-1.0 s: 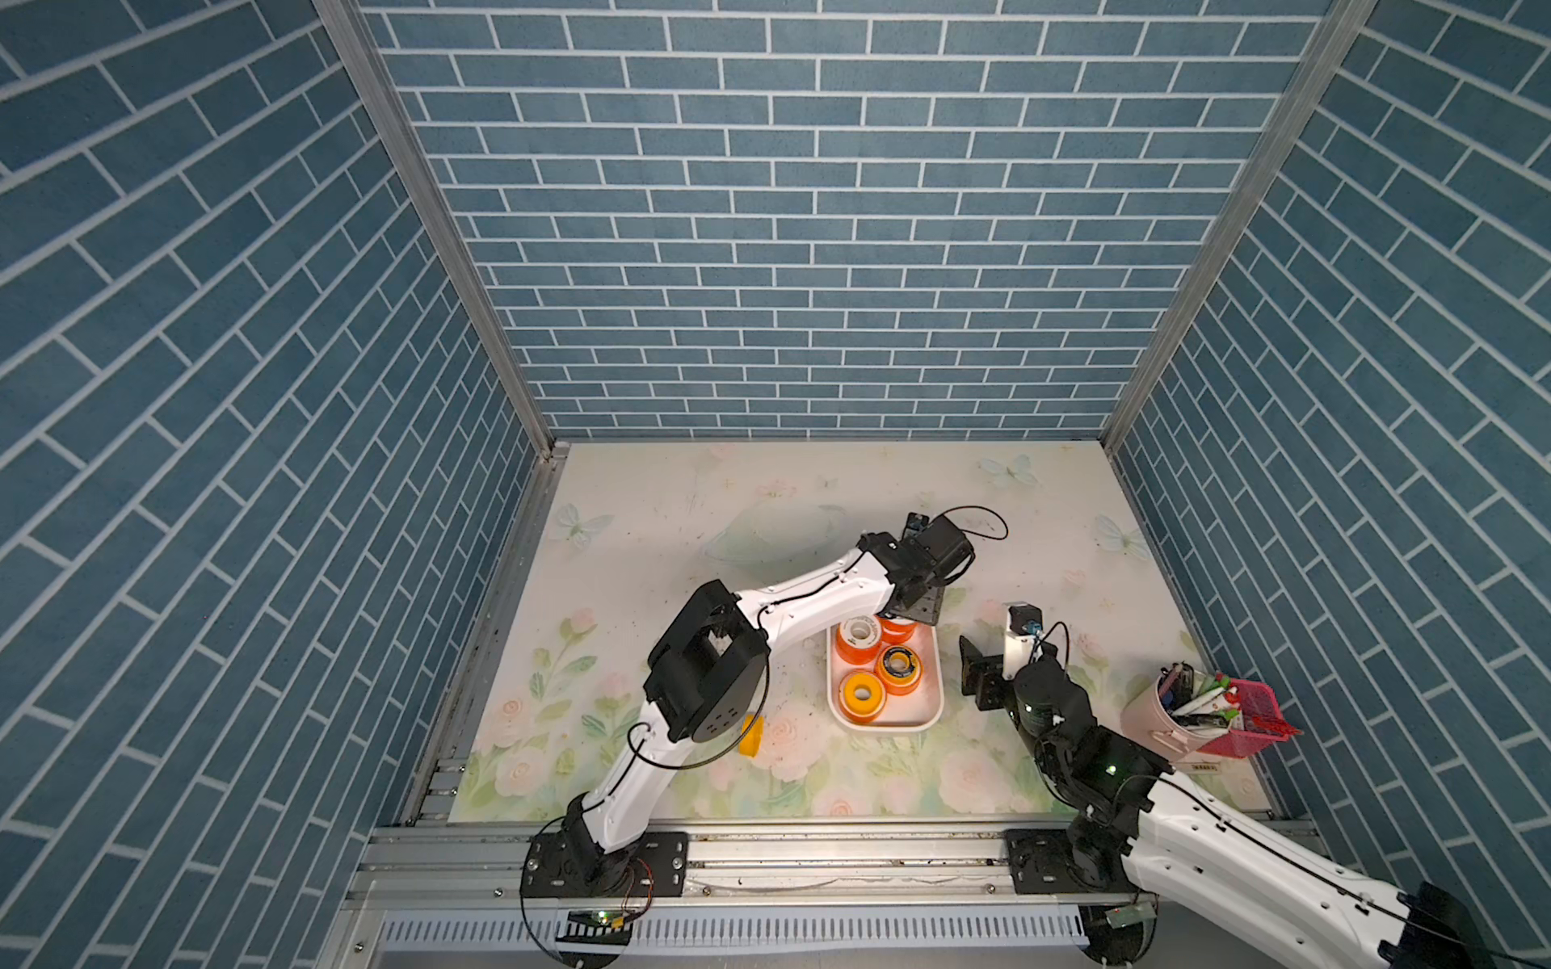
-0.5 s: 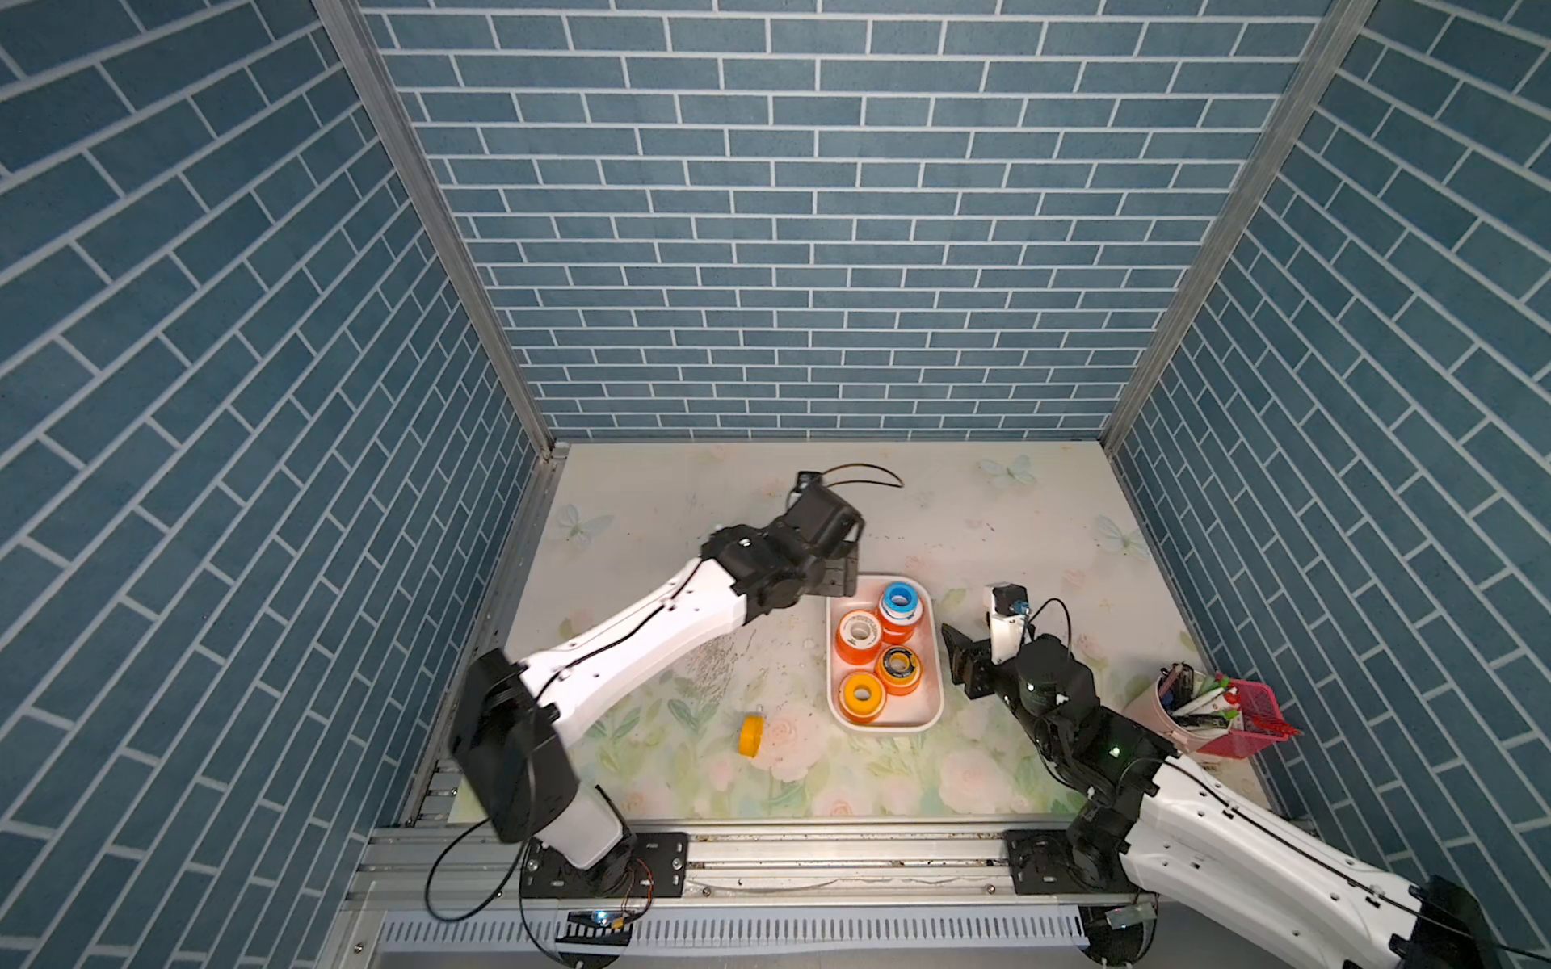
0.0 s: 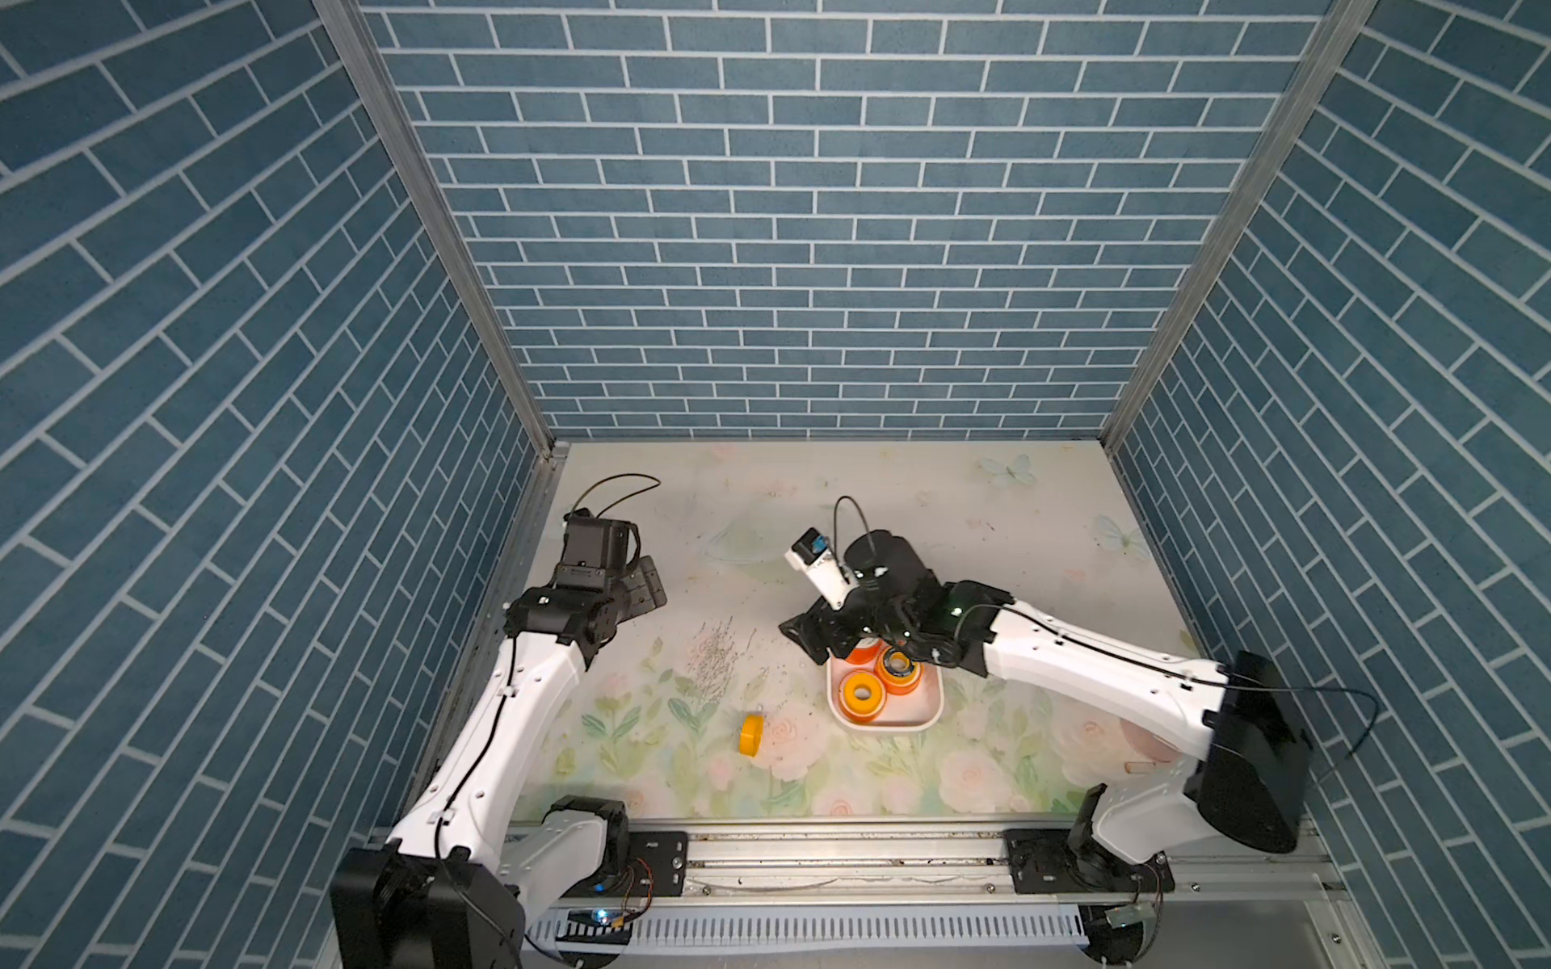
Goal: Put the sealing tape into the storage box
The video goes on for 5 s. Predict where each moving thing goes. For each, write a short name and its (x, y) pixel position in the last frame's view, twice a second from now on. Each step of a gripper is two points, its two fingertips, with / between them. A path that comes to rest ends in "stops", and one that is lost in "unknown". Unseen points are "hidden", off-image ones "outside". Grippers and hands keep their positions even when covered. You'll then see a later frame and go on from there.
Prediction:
yellow sealing tape roll: (751, 732) (751, 732) hidden hidden hidden (858, 613) hidden hidden hidden hidden (860, 630)
robot's right gripper: (784, 627)/(820, 588) (729, 719)/(753, 666) (739, 759)/(756, 709) (743, 757)/(754, 720) (757, 715)/(771, 679) (843, 616)/(868, 593) (837, 619)/(862, 597) (837, 622)/(862, 600) (836, 621)/(860, 599) (837, 618)/(866, 592) (853, 615)/(883, 591)

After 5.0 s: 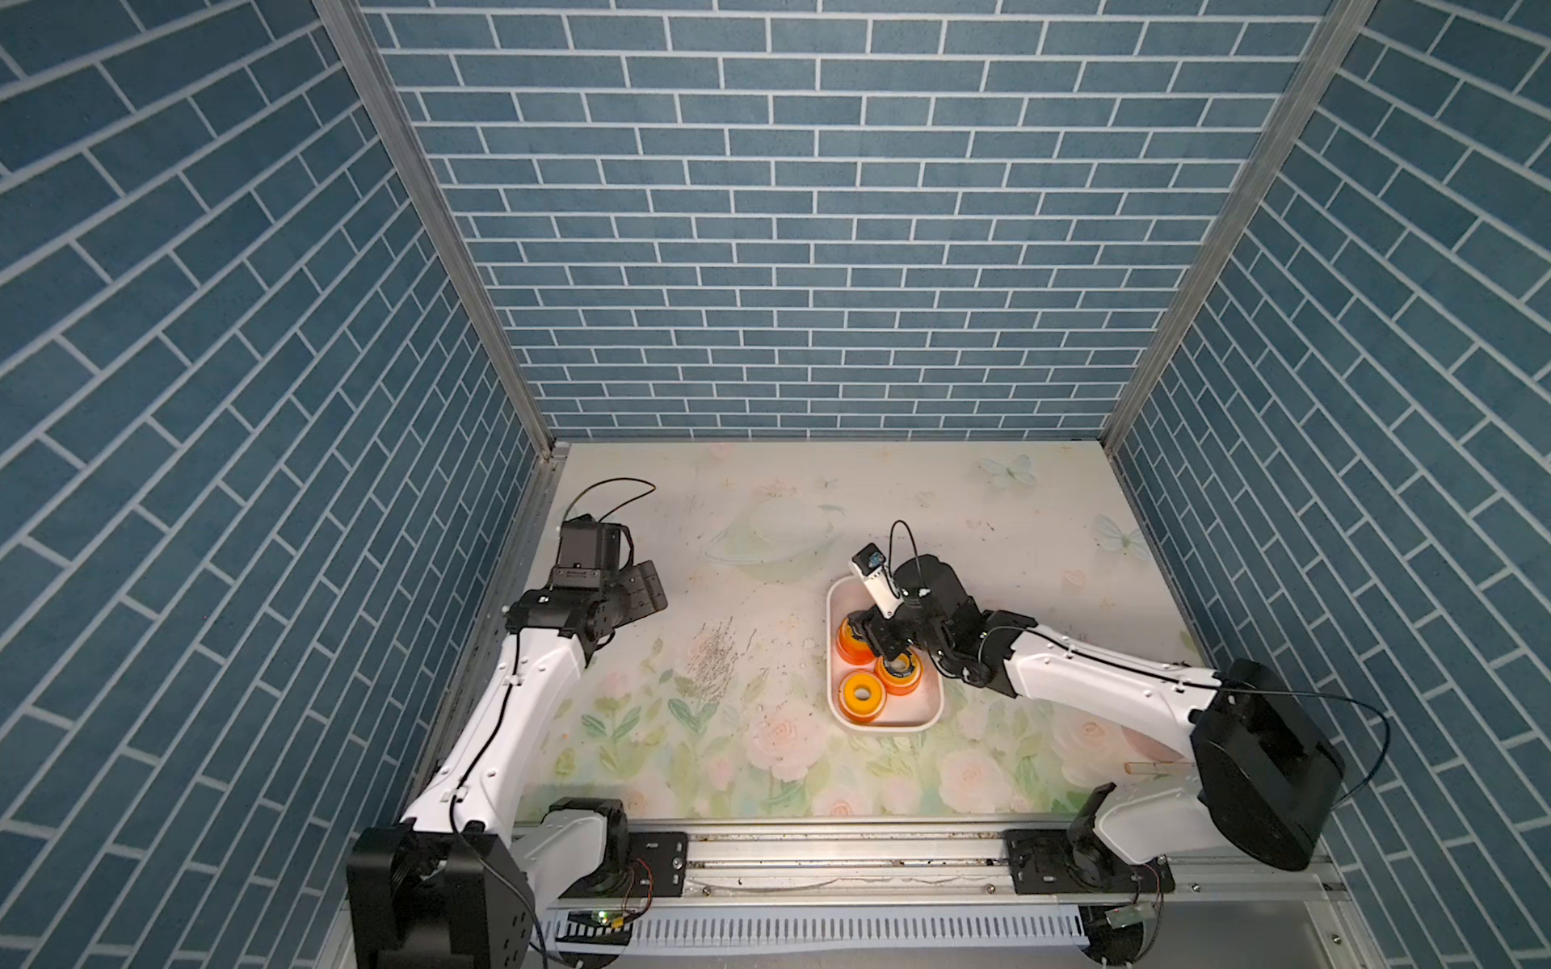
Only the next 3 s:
robot's left gripper: (600, 606)/(653, 585) (594, 523)/(653, 500) (603, 599)/(667, 586) (587, 580)/(646, 569) (599, 570)/(660, 565) stops
robot's right gripper: (851, 616)/(880, 593) (948, 550)/(1017, 540) (1033, 606)/(1103, 616) (1050, 589)/(1118, 602) (1035, 555)/(1100, 563) stops

